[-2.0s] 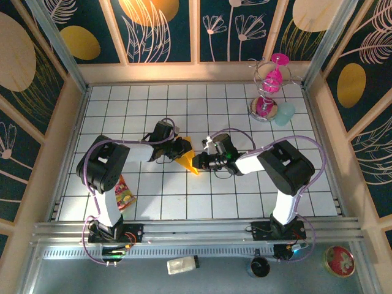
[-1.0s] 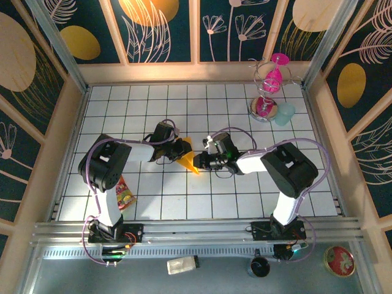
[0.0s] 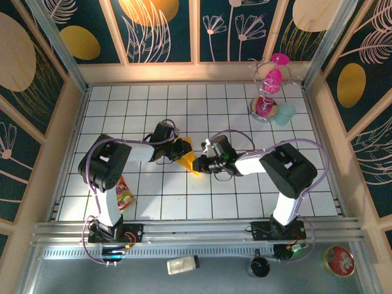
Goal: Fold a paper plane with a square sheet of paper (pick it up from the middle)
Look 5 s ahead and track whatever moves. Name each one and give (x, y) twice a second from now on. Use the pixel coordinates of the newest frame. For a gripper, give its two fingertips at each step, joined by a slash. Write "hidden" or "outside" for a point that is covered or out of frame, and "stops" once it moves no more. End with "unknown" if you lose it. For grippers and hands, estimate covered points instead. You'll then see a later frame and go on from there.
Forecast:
robot's left gripper: (189, 152)/(191, 150) (189, 152)/(191, 151) (189, 152)/(191, 151) (185, 147)/(187, 145) (184, 143)/(186, 142) (184, 144)/(185, 143) (184, 144)/(185, 143) (184, 144)/(185, 143) (183, 144)/(185, 143) (185, 150)/(186, 149) (185, 150)/(186, 149)
robot's right gripper: (191, 167)/(193, 168) (192, 168)/(194, 169) (192, 169)/(194, 169) (193, 169)/(194, 169) (193, 169)/(194, 169) (193, 169)/(194, 169) (187, 151)/(187, 151) (189, 157)/(189, 157) stops

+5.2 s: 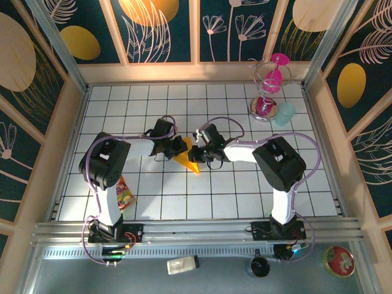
robot's left gripper: (185, 150)/(186, 149) (185, 150)/(186, 150) (185, 150)/(186, 150) (185, 150)/(186, 150) (185, 150)/(186, 150) (185, 149)/(186, 149) (185, 149)/(186, 148) (183, 147)/(187, 145) (175, 138)/(180, 136) (157, 127)/(164, 124) (152, 128)/(164, 120)
robot's right gripper: (189, 158)/(189, 158) (190, 160)/(190, 160) (193, 166)/(193, 166) (196, 170)/(196, 170) (199, 175)/(199, 175) (197, 166)/(197, 166) (193, 164)/(193, 164) (193, 164)/(193, 164) (193, 162)/(193, 162) (194, 162)/(194, 162) (193, 145)/(198, 146)

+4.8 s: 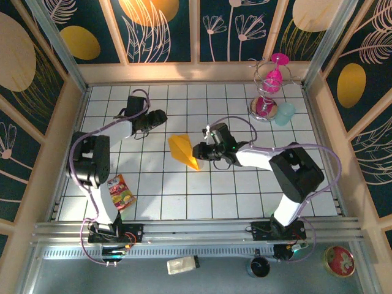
orange folded paper: (183, 150) (183, 150) (183, 149) (183, 143) (179, 130) (179, 129) (180, 130) (177, 126) (163, 122) (167, 130) (175, 137)
robot's left gripper: (155, 123)/(164, 118) (153, 141)/(165, 130) (156, 139)/(166, 128) (162, 139)/(168, 131) (177, 137)/(179, 133) (182, 134)/(184, 132) (183, 133)/(184, 132) (181, 133)/(181, 133) (167, 125)/(169, 125) (166, 137)/(168, 137) (173, 141)/(177, 143)
robot's right gripper: (192, 153)/(195, 153) (188, 143)/(192, 143) (186, 144)/(187, 144) (187, 131)/(187, 131) (185, 124)/(185, 124) (185, 123)/(185, 123) (186, 124)/(186, 124) (201, 118)/(204, 121) (221, 124)/(227, 126) (229, 129)/(236, 132) (232, 129)/(238, 133)

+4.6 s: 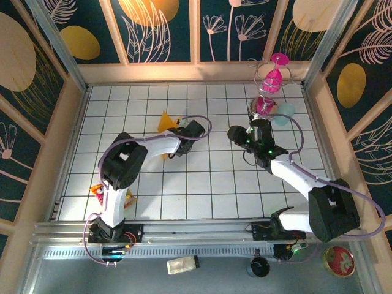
orange folded paper: (168, 132) (177, 138) (182, 142) (183, 142) (184, 142) (195, 148) (202, 152) stops
robot's left gripper: (169, 138)/(171, 139) (174, 142)/(179, 144) (190, 148)/(199, 149) (178, 143)/(189, 140) (172, 144)/(183, 142) (187, 152)/(194, 150) (193, 156)/(196, 153) stops
robot's right gripper: (230, 130)/(236, 133) (232, 129)/(238, 133) (231, 129)/(238, 133) (225, 130)/(231, 134) (214, 139)/(219, 142) (210, 144)/(214, 148) (207, 157)/(212, 162) stops

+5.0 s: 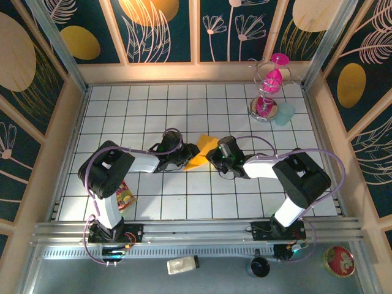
orange folded paper: (203, 152) (204, 150) (204, 148) (205, 147) (205, 146) (206, 146) (207, 147) (209, 149) (213, 152) stops
robot's left gripper: (194, 157)/(199, 152) (193, 156)/(198, 151) (187, 148)/(196, 144) (187, 144)/(198, 147) (194, 148)/(203, 156) (197, 154)/(203, 162) (200, 152)/(203, 155) (203, 157)/(203, 157) (209, 158)/(209, 158) stops
robot's right gripper: (207, 156)/(210, 159) (207, 156)/(208, 157) (209, 151)/(209, 151) (210, 149)/(210, 149) (211, 148)/(211, 148) (210, 147)/(210, 147) (210, 147)/(210, 148) (218, 139)/(223, 147) (220, 141)/(228, 147) (218, 146)/(228, 151) (215, 147)/(225, 151)

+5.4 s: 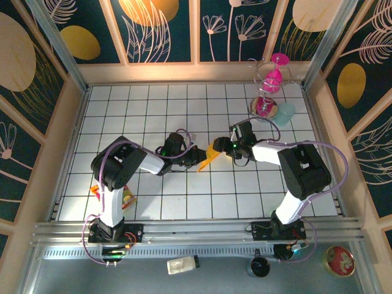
robot's left gripper: (208, 157)/(208, 157) (206, 159)/(208, 158) (199, 157)/(205, 155) (200, 162)/(204, 161) (200, 162)/(203, 161) (200, 163)/(203, 162) (200, 163)/(203, 162) (200, 163)/(203, 162) (200, 163)/(203, 162) (200, 163)/(203, 162) (199, 160)/(202, 159)
robot's right gripper: (214, 147)/(225, 151) (214, 148)/(225, 151) (215, 148)/(225, 151) (215, 148)/(225, 152) (216, 149)/(225, 152) (216, 147)/(225, 150) (208, 142)/(213, 144) (208, 151)/(211, 153) stops

